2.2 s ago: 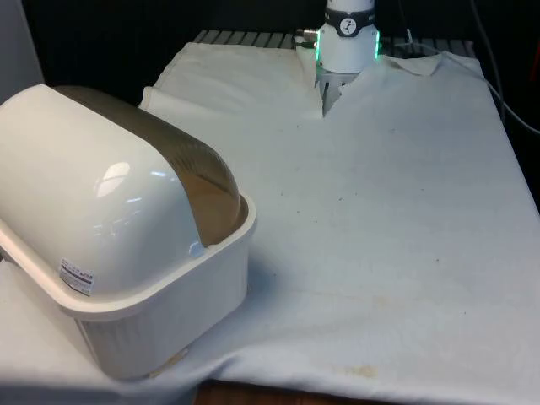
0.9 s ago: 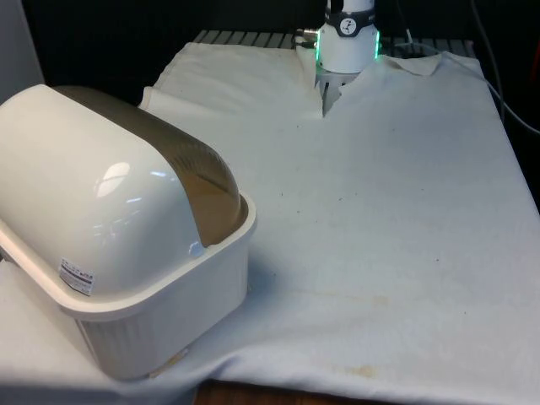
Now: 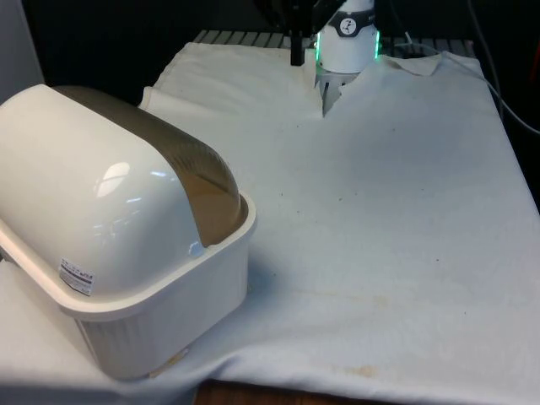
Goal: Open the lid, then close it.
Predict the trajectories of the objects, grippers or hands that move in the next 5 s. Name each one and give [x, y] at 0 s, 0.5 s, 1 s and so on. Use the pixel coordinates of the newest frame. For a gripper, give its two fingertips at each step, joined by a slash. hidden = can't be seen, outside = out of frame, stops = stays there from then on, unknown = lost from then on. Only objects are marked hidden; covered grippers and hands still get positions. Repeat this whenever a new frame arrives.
black two-finger gripper: [294, 64]/[300, 64] [283, 88]/[290, 88] [270, 114]/[277, 114] [252, 130]/[259, 130] [232, 143]/[239, 143] [219, 151]/[226, 151] [208, 154]/[215, 155] [197, 156]/[204, 157] [188, 155]/[194, 156] [184, 154]/[190, 156] [184, 153]/[189, 155]

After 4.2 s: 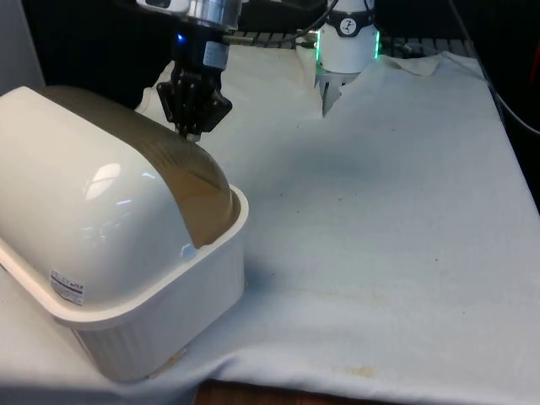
translucent brown lid: [152, 153] [154, 153] [156, 153] [155, 153] [149, 152] [150, 148] [145, 145] [138, 144] [132, 144] [128, 145] [127, 145]
black two-finger gripper: [184, 154]/[190, 156] [184, 154]/[190, 155] [184, 153]/[189, 155] [181, 149]/[186, 151] [172, 139]/[177, 142] [162, 123]/[167, 125] [149, 113]/[154, 115] [137, 110]/[142, 113] [122, 99]/[127, 102] [109, 83]/[113, 86] [94, 71]/[98, 73]

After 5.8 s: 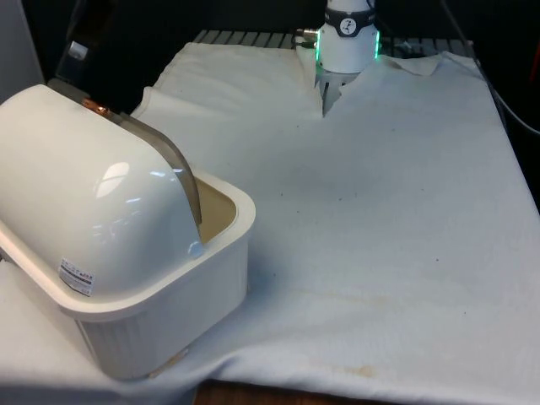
translucent brown lid: [126, 146] [125, 147] [127, 146] [129, 145] [140, 145] [149, 148] [157, 152] [163, 154] stops
black two-finger gripper: [63, 77]/[67, 79] [66, 107]/[67, 110] [76, 106]/[78, 108] [87, 104]/[88, 107] [110, 109]/[112, 112] [137, 116]/[138, 119] [165, 120]/[165, 122] [192, 108]/[192, 111] [219, 87]/[219, 89] [242, 67]/[242, 70] [265, 52]/[265, 54]

